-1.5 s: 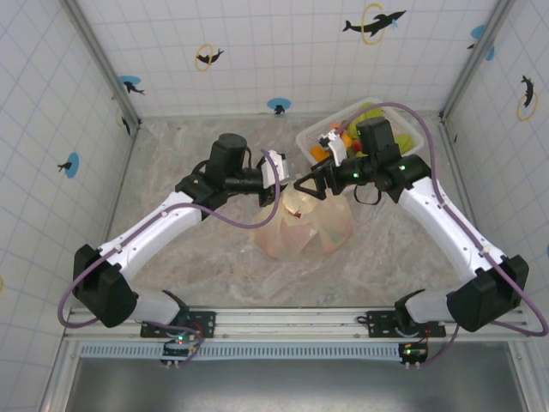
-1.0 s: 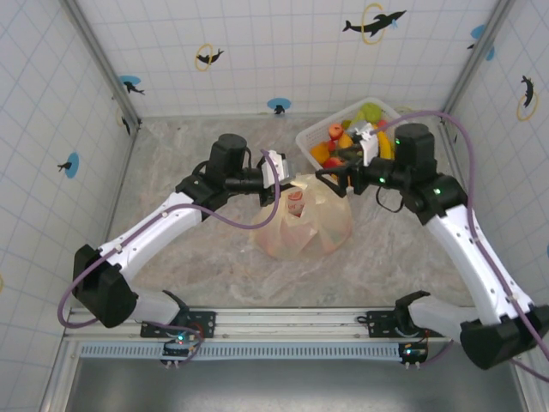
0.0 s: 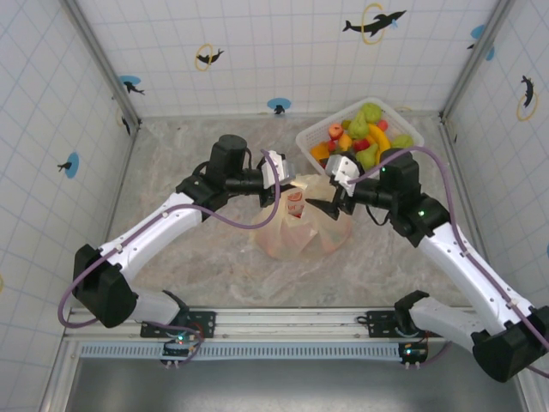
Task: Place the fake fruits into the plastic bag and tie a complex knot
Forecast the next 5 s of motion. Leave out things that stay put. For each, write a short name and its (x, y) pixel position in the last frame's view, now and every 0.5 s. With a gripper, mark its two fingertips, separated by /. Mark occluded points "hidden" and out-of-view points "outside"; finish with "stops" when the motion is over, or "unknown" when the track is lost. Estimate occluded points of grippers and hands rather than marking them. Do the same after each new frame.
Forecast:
robot's left gripper: (303, 184)/(303, 184) (302, 183)/(303, 184) (291, 174)/(294, 189) (283, 127)/(290, 150) (306, 152)/(309, 175) (309, 166)/(311, 191) (307, 173)/(310, 193) (305, 182)/(307, 189) (304, 186)/(304, 186) (300, 184)/(300, 185) (297, 184)/(297, 185)
robot's right gripper: (307, 199)/(320, 164) (308, 187)/(311, 176) (312, 179)/(312, 178) (312, 178)/(312, 178) (311, 179)/(312, 179) (310, 182)/(310, 182) (312, 180)/(313, 180) (315, 178)/(315, 178) (316, 195)/(324, 174) (314, 188)/(327, 158) (305, 184)/(312, 166)

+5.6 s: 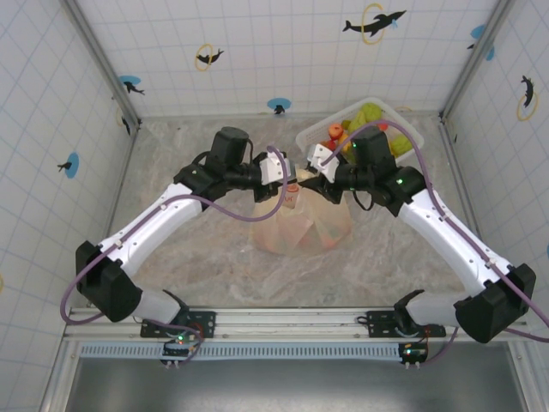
robot's left gripper: (296, 181)/(296, 181) (282, 175)/(287, 192) (284, 182)/(284, 182) (286, 183)/(286, 183) (270, 165)/(273, 175) (282, 147)/(285, 157) (287, 169)/(287, 175) (297, 177)/(297, 182) (298, 175)/(297, 191) (296, 172)/(296, 191) (264, 148)/(275, 171)
robot's right gripper: (299, 184)/(302, 174) (301, 177)/(302, 177) (301, 179)/(302, 178) (302, 179)/(302, 178) (306, 175)/(306, 175) (306, 175)/(306, 175) (307, 174)/(307, 174) (307, 175)/(308, 175) (309, 176)/(309, 176) stops

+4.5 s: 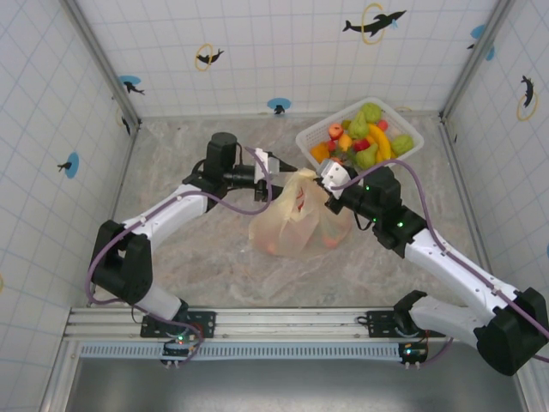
robot's left gripper: (296, 172)/(296, 191) (264, 148)/(275, 171) (288, 165)/(298, 185) (295, 173)/(297, 177) (293, 178)/(293, 178) (295, 178)/(295, 178) (293, 178)/(293, 179) (281, 168)/(288, 184) (283, 179)/(283, 179) (289, 186)/(290, 189) (258, 152)/(264, 162)
robot's right gripper: (312, 175)/(312, 175) (312, 177)/(313, 176) (308, 179)/(308, 179) (307, 180)/(307, 180) (309, 194)/(319, 174) (306, 192)/(314, 176) (301, 183)/(303, 179) (301, 177)/(302, 176) (306, 178)/(306, 177) stops

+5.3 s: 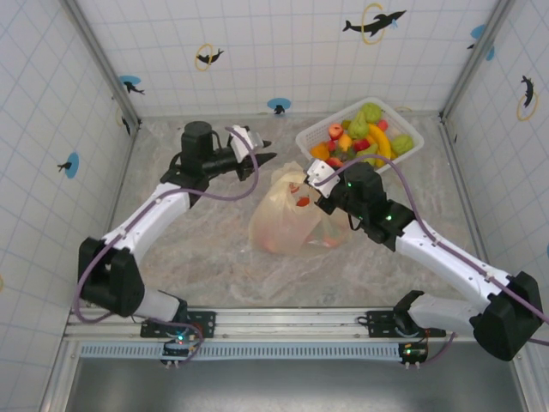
robot's left gripper: (271, 145)/(275, 155) (296, 169)/(296, 178) (296, 173)/(296, 187) (298, 175)/(299, 188) (299, 178)/(299, 178) (299, 177)/(299, 177) (299, 175)/(299, 176) (299, 175)/(299, 176) (299, 175)/(299, 176) (299, 175)/(299, 176) (290, 170)/(290, 170)
robot's right gripper: (308, 178)/(308, 177) (308, 177)/(309, 177) (310, 176)/(310, 175) (308, 176)/(308, 176) (306, 178)/(307, 178) (313, 186)/(332, 165) (344, 187)/(357, 180) (323, 200)/(331, 195) (319, 192)/(326, 186) (325, 187)/(325, 187) (337, 196)/(338, 196)

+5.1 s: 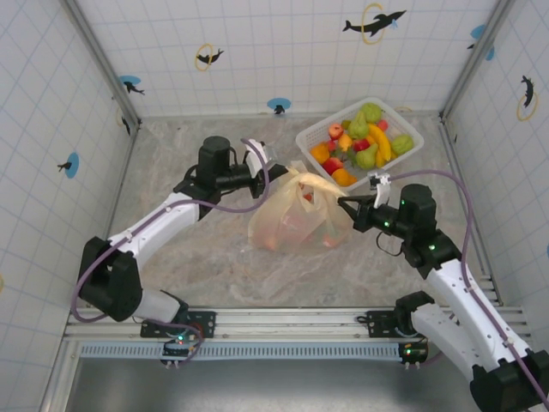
robot's left gripper: (287, 170)/(287, 170) (267, 174)/(267, 174) (251, 184)/(251, 184) (245, 186)/(246, 186) (237, 180)/(238, 180) (206, 159)/(229, 161) (156, 188)/(187, 177) (152, 203)/(181, 191) (159, 191)/(189, 185) (164, 191)/(194, 189) (165, 190)/(194, 187)
robot's right gripper: (339, 200)/(339, 200) (351, 206)/(351, 206) (358, 210)/(358, 210) (358, 210)/(359, 210) (359, 210)/(361, 210) (372, 174)/(400, 175) (413, 181)/(445, 197) (405, 191)/(436, 204) (397, 183)/(428, 192) stops

